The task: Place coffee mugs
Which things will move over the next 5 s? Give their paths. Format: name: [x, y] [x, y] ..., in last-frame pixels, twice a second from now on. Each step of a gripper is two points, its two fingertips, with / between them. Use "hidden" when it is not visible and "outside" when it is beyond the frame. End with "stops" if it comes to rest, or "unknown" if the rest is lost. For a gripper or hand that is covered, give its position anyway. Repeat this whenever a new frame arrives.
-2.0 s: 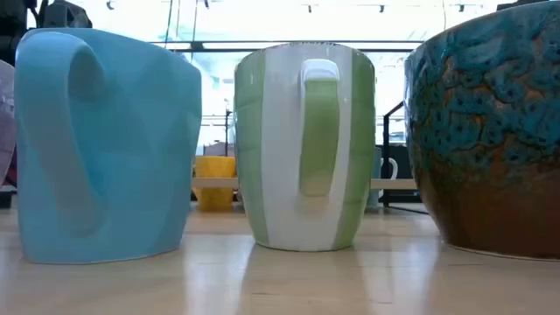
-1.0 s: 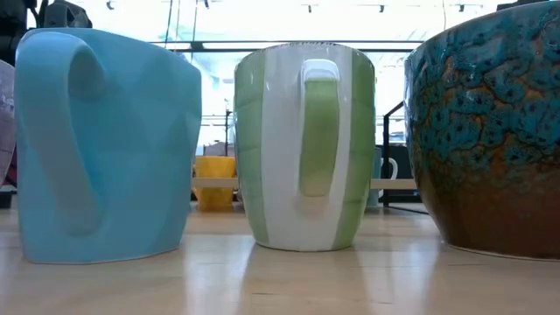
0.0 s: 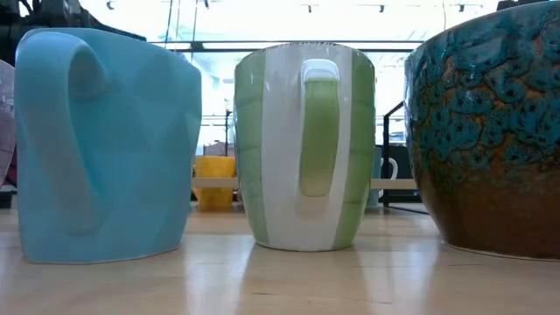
robot's left gripper: [148, 46]/[146, 39] [146, 27]/[143, 18] [163, 19]/[162, 10] [209, 50]/[211, 43] [231, 93]/[234, 89] [246, 121]/[248, 118] [232, 143]/[233, 142] [221, 157]/[221, 157] [221, 153]/[221, 153] [216, 166]/[217, 167] [216, 168]/[217, 169]
robot's right gripper: [435, 49]/[436, 50] [436, 45]/[436, 46] [440, 16]/[440, 17] [417, 11]/[417, 12] [402, 36]/[402, 37] [409, 40]/[409, 40] [420, 34]/[420, 34] stops

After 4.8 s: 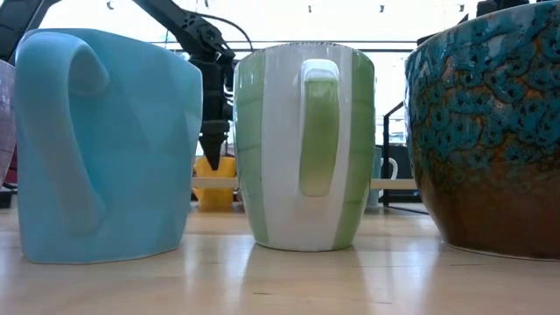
yellow mug: [213, 183] [209, 183] [214, 158] [221, 130] [233, 100] [234, 110] [227, 137] [223, 134] [211, 140] [202, 148] [200, 152]
robot's left gripper: [216, 167]/[217, 169] [215, 168]/[216, 168] [214, 156]/[214, 156] [226, 113]/[227, 113] [242, 83]/[243, 83] [247, 98]/[247, 97] [228, 121]/[228, 120] [225, 123]/[225, 122] [211, 125]/[211, 124] [203, 135]/[203, 134] [204, 135]/[203, 134]

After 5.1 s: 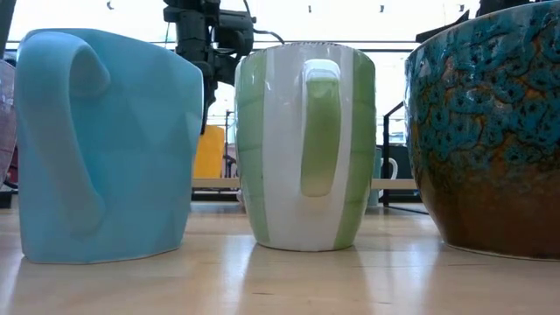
pink ribbed mug: [258, 181] [258, 181] [258, 181] [258, 181] [258, 181] [258, 181] [256, 179] [250, 175] [251, 146] hidden hidden
robot's left gripper: [204, 135]/[203, 133] [218, 114]/[218, 111] [241, 120]/[243, 119] [255, 139]/[255, 139] [266, 145]/[266, 144] [262, 157]/[262, 158] [260, 166]/[260, 167] [252, 164]/[252, 164] [254, 130]/[254, 129] [259, 128]/[258, 127] [264, 131]/[264, 130]

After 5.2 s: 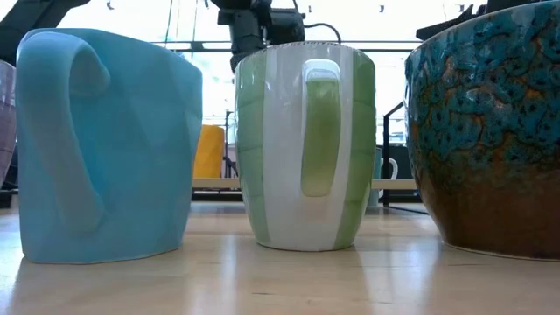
robot's left gripper: [262, 129]/[262, 129] [254, 135]/[254, 135] [250, 134]/[250, 133] [249, 135]/[249, 132] [256, 115]/[256, 110] [287, 114]/[289, 112] [304, 132]/[307, 133] [301, 151]/[303, 152] [304, 155]/[306, 156] [302, 160]/[303, 161] [299, 158]/[299, 158]

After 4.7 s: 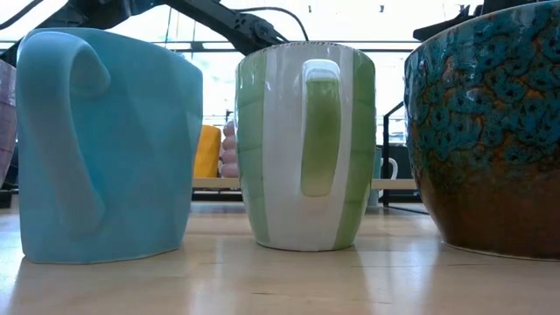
robot's left gripper: [302, 160]/[302, 161] [299, 146]/[299, 146] [301, 118]/[301, 117] [305, 131]/[305, 131] [298, 133]/[299, 132] [293, 133]/[293, 133] [295, 133]/[296, 130] [306, 115]/[307, 112] [335, 97]/[338, 96] [351, 113]/[355, 112] [333, 70]/[333, 68]
robot's right gripper: [414, 27]/[414, 27] [414, 27]/[414, 27] [414, 26]/[414, 27] [414, 26]/[414, 26] [414, 26]/[414, 26] [414, 26]/[414, 26] [414, 25]/[414, 26] [414, 25]/[414, 25] [414, 25]/[414, 25] [414, 28]/[414, 28] [413, 41]/[414, 41]

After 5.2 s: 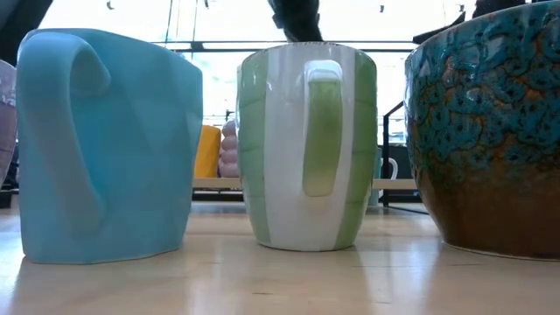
robot's left gripper: [326, 61]/[326, 58] [298, 65]/[298, 64] [281, 78]/[281, 77] [248, 61]/[248, 60] [244, 50]/[244, 48] stops
robot's right gripper: [414, 33]/[414, 33] [394, 23]/[394, 24] [362, 22]/[362, 22] [332, 52]/[334, 52] [336, 107]/[338, 106] [346, 130]/[347, 130] [351, 145]/[352, 145] [355, 156]/[356, 156] [355, 161]/[355, 161] [354, 156]/[354, 156] [345, 118]/[345, 118]

